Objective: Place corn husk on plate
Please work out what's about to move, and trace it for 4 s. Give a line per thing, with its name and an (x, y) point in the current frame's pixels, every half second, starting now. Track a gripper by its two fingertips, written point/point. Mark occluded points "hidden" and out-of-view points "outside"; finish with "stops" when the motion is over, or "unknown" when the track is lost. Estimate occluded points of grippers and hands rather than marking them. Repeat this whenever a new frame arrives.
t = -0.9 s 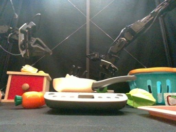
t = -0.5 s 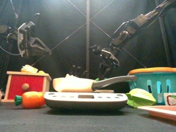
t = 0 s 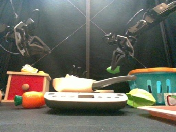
green toy corn husk: (113, 70) (119, 67) (124, 64) (130, 61) hidden hidden hidden hidden hidden
right gripper: (113, 70)/(114, 68) (118, 67)/(120, 65) (123, 64)/(125, 63) (128, 61)/(130, 60) outside outside outside outside outside

